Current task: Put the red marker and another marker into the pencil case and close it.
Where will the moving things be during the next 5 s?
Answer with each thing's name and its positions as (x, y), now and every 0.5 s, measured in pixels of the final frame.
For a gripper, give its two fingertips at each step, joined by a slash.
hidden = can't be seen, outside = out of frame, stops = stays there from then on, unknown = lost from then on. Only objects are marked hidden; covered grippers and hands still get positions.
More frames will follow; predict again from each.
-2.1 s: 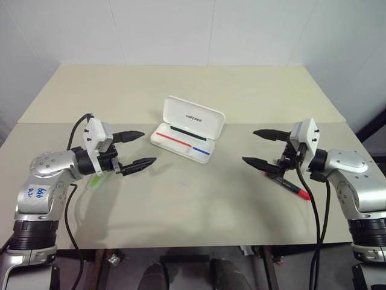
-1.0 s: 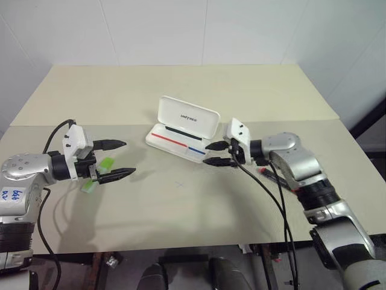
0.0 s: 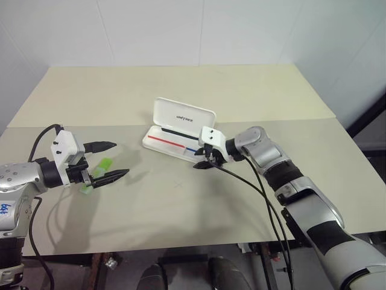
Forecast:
white pencil case: (180, 131) (183, 139) (188, 151) (195, 162) (197, 162) (200, 162) stops
red and black marker: hidden hidden hidden (278, 181) (279, 181) (280, 181) (282, 182) (282, 182) (282, 182) (258, 174) (235, 167)
left gripper: (116, 145)/(129, 170) (119, 144)/(131, 169) (123, 142)/(135, 167) (127, 141)/(138, 166) (129, 141)/(140, 166) (131, 141)/(142, 166) (139, 142)/(148, 169) (162, 151)/(164, 183) (170, 146)/(170, 180) (159, 146)/(160, 178) (147, 145)/(151, 176)
right gripper: (194, 154)/(193, 167) (202, 164)/(201, 172) (213, 175)/(213, 180) (224, 187)/(225, 190) (221, 185)/(222, 193) (223, 180)/(224, 193) (250, 165)/(249, 187) (285, 170)/(279, 192) (293, 176)/(288, 191) (266, 171)/(264, 181) (239, 165)/(239, 172)

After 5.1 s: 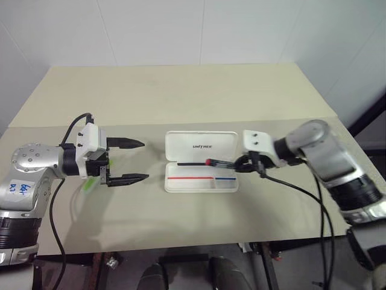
red and black marker: (230, 166) (212, 167) (204, 169) (204, 169) (204, 169) (204, 169) (206, 168) stops
green highlighter: (98, 176) (96, 176) (93, 177) (92, 178) (92, 177) (92, 177) (96, 175) (112, 171) (132, 168) (156, 166) (175, 171)
left gripper: (145, 145)/(149, 176) (137, 147)/(143, 178) (134, 148)/(142, 179) (132, 149)/(140, 179) (86, 145)/(107, 165) (77, 167)/(100, 179) (81, 177)/(104, 185) (98, 174)/(115, 183) (119, 169)/(128, 180) (144, 165)/(148, 177) (165, 168)/(167, 180)
right gripper: (234, 164)/(235, 170) (216, 162)/(217, 173) (206, 159)/(208, 175) (206, 159)/(209, 183) (224, 155)/(226, 183) (229, 153)/(230, 181) (228, 153)/(227, 182) (229, 153)/(228, 182) (231, 153)/(229, 182) (236, 154)/(233, 182) (245, 154)/(240, 182)

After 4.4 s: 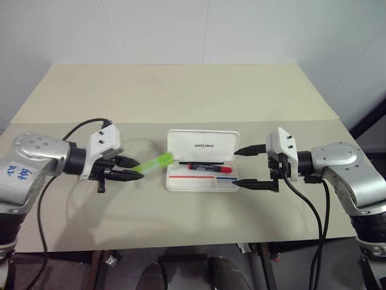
green highlighter: (152, 165) (171, 170) (191, 176) (191, 179) (189, 182) stops
small grey eraser: hidden hidden (278, 162) (278, 162) (278, 162) (278, 162) (278, 162) (278, 161) (276, 156) (263, 155) (239, 164)
left gripper: (140, 164)/(144, 176) (160, 167)/(163, 179) (181, 170)/(182, 182) (185, 169)/(184, 185) (189, 161)/(187, 186) (182, 146)/(181, 174) (168, 134)/(168, 164) (164, 134)/(164, 165) (163, 132)/(164, 164) (163, 138)/(163, 170) (161, 151)/(161, 182)
right gripper: (234, 153)/(232, 182) (243, 154)/(238, 182) (253, 154)/(245, 182) (253, 152)/(244, 180) (255, 149)/(244, 176) (273, 146)/(257, 165) (290, 150)/(270, 160) (283, 158)/(269, 163) (279, 155)/(272, 158) (265, 152)/(260, 158) (239, 160)/(237, 168)

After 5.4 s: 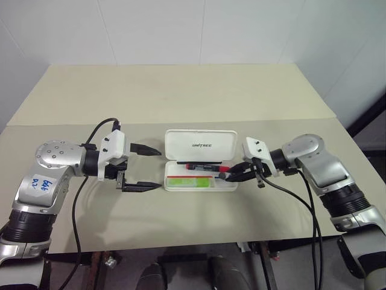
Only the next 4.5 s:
white pencil case: (201, 161) (201, 161) (201, 161) (201, 161) (201, 161) (201, 161) (202, 164) (203, 172) (203, 176) (203, 176)
left gripper: (162, 154)/(162, 185) (163, 152)/(164, 183) (163, 148)/(164, 179) (159, 146)/(159, 164) (155, 143)/(155, 148) (150, 117)/(151, 119) (167, 130)/(168, 133) (179, 155)/(179, 157) (186, 175)/(186, 177) (188, 176)/(188, 178)
right gripper: (227, 171)/(225, 179) (227, 175)/(225, 184) (219, 161)/(218, 185) (236, 147)/(232, 172) (253, 133)/(247, 159) (255, 129)/(247, 155) (253, 132)/(244, 158) (251, 132)/(242, 158) (251, 134)/(241, 159) (251, 137)/(241, 161)

